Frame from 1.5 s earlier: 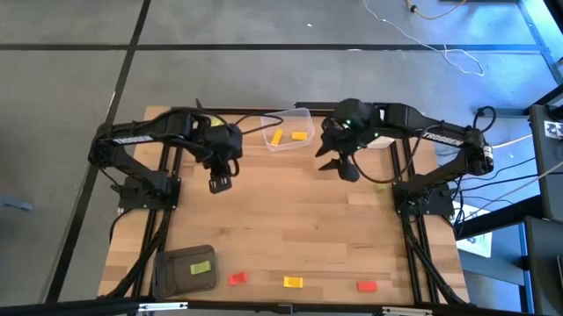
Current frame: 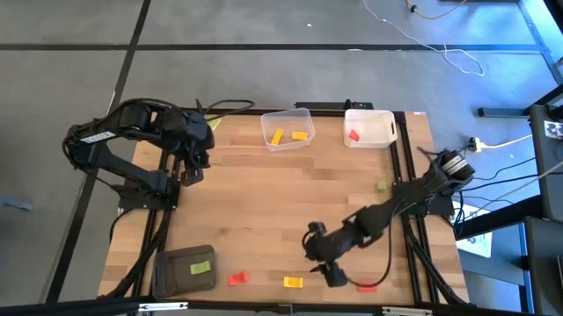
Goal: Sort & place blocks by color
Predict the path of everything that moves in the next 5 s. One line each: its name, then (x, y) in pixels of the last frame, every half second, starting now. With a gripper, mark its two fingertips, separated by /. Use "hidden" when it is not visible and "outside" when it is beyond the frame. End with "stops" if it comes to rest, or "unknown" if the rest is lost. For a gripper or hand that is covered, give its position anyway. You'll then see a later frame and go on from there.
yellow arch block: (293, 282) (293, 282) (293, 282) (293, 282) (293, 282) (290, 277) (286, 268) hidden hidden hidden (292, 124)
robot's left gripper: (209, 158)/(210, 166) (208, 158)/(209, 167) (208, 158)/(208, 167) (208, 158)/(208, 167) (208, 158)/(208, 167) (208, 158)/(208, 167) (208, 158)/(208, 167) (207, 158)/(207, 166) (206, 157)/(206, 165) (205, 145)/(208, 153) (203, 137)/(207, 144)
robot's right gripper: (311, 272)/(307, 259) (302, 289)/(299, 275) (297, 288)/(295, 273) (297, 291)/(296, 277) (297, 290)/(296, 276) (297, 288)/(296, 275) (292, 278)/(292, 270) (275, 232)/(278, 225) (278, 162)/(282, 156) (293, 124)/(297, 119) (300, 130)/(302, 125)

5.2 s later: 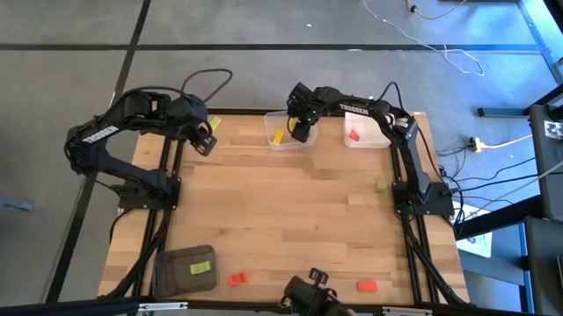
robot's left gripper: (200, 131)/(206, 136) (201, 126)/(209, 129) (196, 110)/(205, 112) (207, 105)/(214, 108) (204, 106)/(211, 108) (210, 107)/(216, 109) (208, 108)/(216, 110) (203, 100)/(216, 105) (203, 115)/(216, 121) (209, 120)/(222, 125) (205, 136)/(218, 143)
robot's right gripper: (299, 130)/(301, 124) (297, 130)/(301, 121) (288, 122)/(289, 113) (289, 133)/(287, 123) (284, 135)/(282, 124) (279, 131)/(277, 120) stops

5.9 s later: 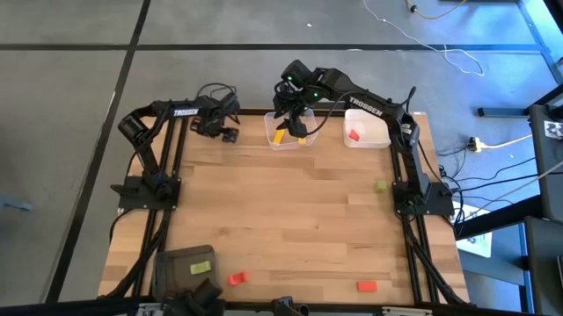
narrow green block: hidden hidden (215, 123) (215, 123) (215, 123) (215, 123) (215, 123) (215, 124) (216, 126) (218, 127) (214, 139)
robot's left gripper: (209, 136)/(223, 140) (206, 127)/(220, 130) (210, 122)/(224, 125) (206, 123)/(220, 125) (206, 124)/(220, 127) (206, 122)/(220, 124) (207, 124)/(219, 125) (209, 129)/(215, 130) (212, 131)/(217, 133) stops
robot's right gripper: (277, 129)/(275, 118) (277, 129)/(275, 118) (277, 129)/(275, 118) (277, 129)/(275, 118) (277, 129)/(275, 118) (277, 129)/(275, 118) (277, 129)/(275, 118) (276, 128)/(274, 118) (276, 128)/(274, 118) (277, 129)/(275, 118) (296, 128)/(292, 116)

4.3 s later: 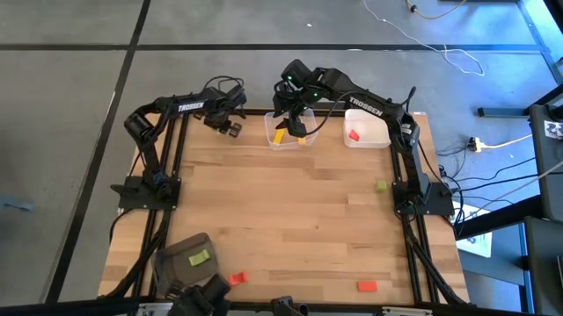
narrow green block: (217, 126) (218, 129) (209, 154) (200, 178) (190, 219) hidden hidden hidden hidden hidden hidden
robot's left gripper: (215, 127)/(220, 130) (217, 130)/(221, 134) (211, 139)/(215, 144) (193, 179)/(195, 185) (177, 220)/(178, 227) (184, 254)/(185, 262) (183, 256)/(184, 263) (186, 253)/(187, 261) (184, 250)/(186, 258) (183, 254)/(186, 261) (189, 248)/(192, 258)
robot's right gripper: (276, 128)/(274, 118) (287, 130)/(284, 119) (304, 128)/(300, 116) (306, 133)/(301, 122) (305, 133)/(300, 121) (305, 135)/(299, 124) (304, 142)/(298, 130) (301, 141)/(295, 129) (299, 145)/(292, 133) stops

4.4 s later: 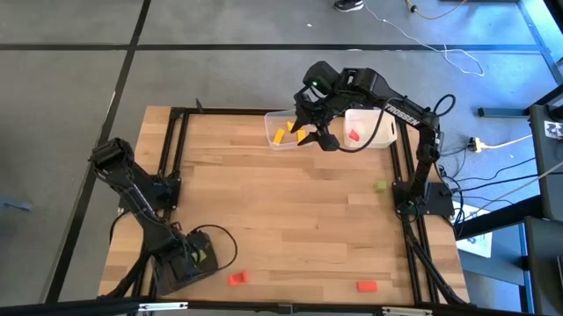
red arch block: (238, 278) (238, 278) (238, 278) (238, 278) (238, 278) (238, 278) (238, 278) (238, 278) (237, 278) (236, 274) (237, 264)
robot's left gripper: (183, 253)/(186, 261) (188, 249)/(191, 258) (190, 251)/(193, 260) (192, 242)/(193, 251) (195, 230)/(197, 239) (192, 218)/(192, 228) (187, 216)/(185, 226) stops
robot's right gripper: (298, 146)/(292, 134) (298, 147)/(292, 135) (297, 155)/(291, 144) (287, 193)/(281, 183) (283, 232)/(277, 219) (254, 265)/(247, 249) (245, 278)/(240, 262) (246, 285)/(241, 269) (245, 285)/(240, 270) (241, 277)/(240, 269) (241, 267)/(242, 259)

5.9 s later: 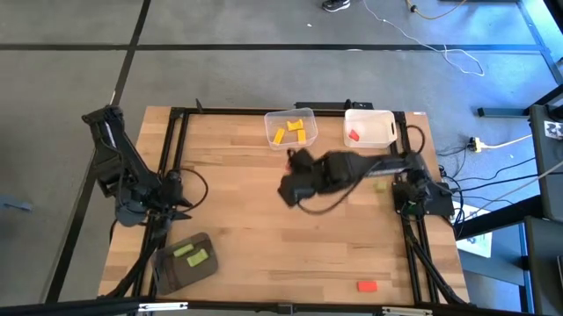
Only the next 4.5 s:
red arch block: (292, 169) hidden hidden hidden hidden hidden hidden (363, 121) stops
robot's left gripper: (193, 208)/(192, 218) (208, 184)/(210, 193) (225, 165)/(228, 175) (234, 169)/(236, 177) stops
robot's right gripper: (296, 179)/(303, 174) (327, 139)/(333, 134) (356, 127)/(363, 123) (360, 127)/(366, 123) (359, 128)/(370, 122) (367, 148)/(378, 141) (364, 171)/(370, 160) (385, 191)/(390, 179) (379, 192)/(383, 180) (377, 189)/(380, 177)

